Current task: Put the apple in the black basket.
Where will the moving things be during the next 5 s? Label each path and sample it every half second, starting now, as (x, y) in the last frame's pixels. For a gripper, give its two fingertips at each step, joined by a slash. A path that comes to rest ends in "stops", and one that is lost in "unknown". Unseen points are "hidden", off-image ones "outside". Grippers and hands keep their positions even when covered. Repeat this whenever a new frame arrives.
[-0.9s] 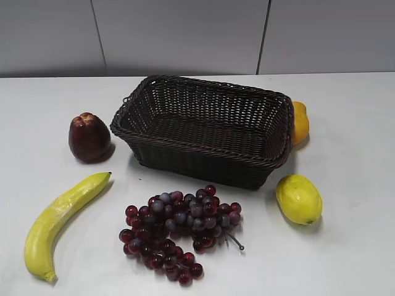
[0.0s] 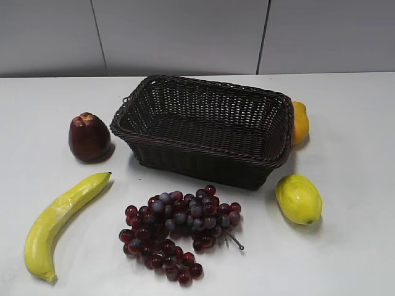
dark red apple: (90, 138) (90, 138) (90, 138) (90, 138) (90, 138) (89, 137) (90, 128) (94, 76) (128, 47) (184, 103) (186, 123)
robot's left gripper: outside outside outside (20, 72)/(55, 79) (70, 112)/(98, 117) (75, 129)/(101, 136) (74, 129)/(98, 135) (52, 79)/(78, 89) (118, 23)/(143, 36) (175, 94)/(195, 109) (177, 120)/(200, 133)

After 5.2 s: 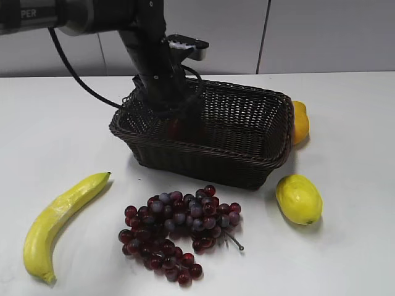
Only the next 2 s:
robot's left gripper: (171, 119)/(195, 133) (109, 59)/(136, 67) (1, 61)/(31, 66) outside outside

